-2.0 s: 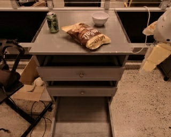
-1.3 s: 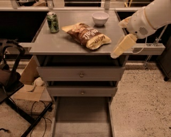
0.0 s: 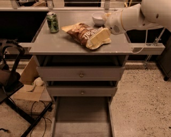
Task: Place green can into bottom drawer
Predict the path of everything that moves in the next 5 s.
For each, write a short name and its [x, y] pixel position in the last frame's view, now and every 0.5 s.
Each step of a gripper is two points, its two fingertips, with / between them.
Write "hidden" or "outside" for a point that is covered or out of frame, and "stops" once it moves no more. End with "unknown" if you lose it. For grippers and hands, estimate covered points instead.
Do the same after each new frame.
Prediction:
robot gripper: [88, 45]/[102, 17] [83, 38]/[95, 15] [71, 31]/[84, 14] [60, 26]/[74, 13] [52, 23]/[65, 12] [46, 22]/[58, 12] [42, 23]/[53, 13] [39, 23]/[50, 13] [39, 21]/[49, 14] [40, 20]/[49, 15] [42, 18]/[50, 15]

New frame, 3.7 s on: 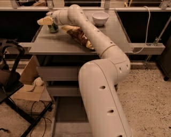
green soda can: [52, 22] [52, 22] [51, 22] [51, 21] [52, 19] [54, 7] hidden hidden hidden hidden [55, 25]
robot gripper: [38, 22]/[49, 13] [39, 21]/[49, 14] [41, 19]/[50, 15] [42, 18]/[50, 14] [44, 15]/[51, 11] [45, 4]/[54, 3] outside outside outside outside [40, 16]/[62, 10]

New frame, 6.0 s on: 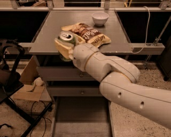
green soda can: [67, 46] [71, 51] [76, 56] [79, 64] [82, 80] [86, 92] [90, 98] [89, 98] [86, 99] [86, 106] [87, 112]
robot gripper: [56, 40]/[73, 33] [61, 46]/[77, 39] [67, 52]/[81, 45] [71, 61]/[83, 53] [75, 78]/[85, 69] [80, 92]/[87, 82] [85, 99]/[91, 89] [83, 99]/[89, 89] [81, 101]/[86, 91] [81, 108]/[86, 98] [82, 114]/[87, 105]

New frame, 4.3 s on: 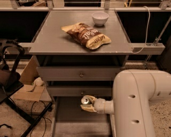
green soda can: [85, 104] [86, 110] [87, 114] [86, 116] [85, 117] [85, 117] [85, 118] [85, 119] stops
robot gripper: [81, 106]/[85, 96] [82, 112]/[86, 103] [82, 116]/[87, 107] [82, 118]/[87, 109] [82, 119]/[86, 110] [82, 119]/[86, 111] [81, 120]/[85, 111] [81, 122]/[84, 111] [82, 125]/[85, 109] [82, 127]/[86, 106] [79, 125]/[83, 102]

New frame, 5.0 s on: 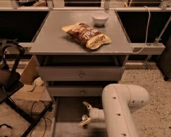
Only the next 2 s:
robot gripper: [79, 125]/[83, 102] [79, 128]/[85, 101] [80, 131]/[86, 99] [80, 129]/[87, 97] [80, 128]/[88, 94]

